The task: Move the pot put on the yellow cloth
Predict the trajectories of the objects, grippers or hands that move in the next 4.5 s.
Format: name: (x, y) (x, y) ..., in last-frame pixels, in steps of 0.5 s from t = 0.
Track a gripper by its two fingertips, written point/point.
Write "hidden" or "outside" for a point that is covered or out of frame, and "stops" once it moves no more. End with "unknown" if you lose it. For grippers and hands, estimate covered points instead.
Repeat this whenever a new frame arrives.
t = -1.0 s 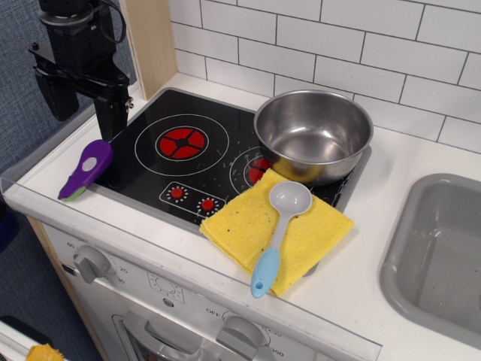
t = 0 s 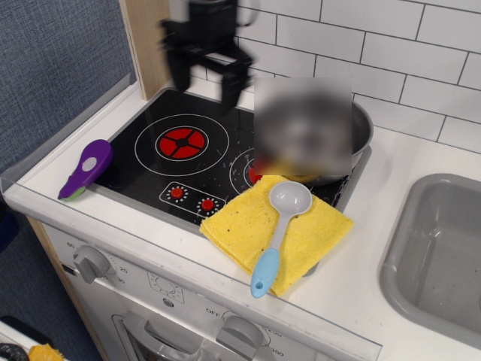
steel pot: (313, 137) (313, 137) (313, 137) (303, 132) (290, 96) (239, 83) (189, 71) (187, 101) stops
black robot gripper: (181, 90)/(227, 112) (227, 104)/(268, 122) (232, 133)/(269, 143) (245, 133)/(254, 136) (232, 89)/(241, 92) (186, 82)/(194, 84) (139, 74)/(147, 75) (127, 99)/(152, 104) (114, 101)/(156, 114) (109, 60)/(151, 77)

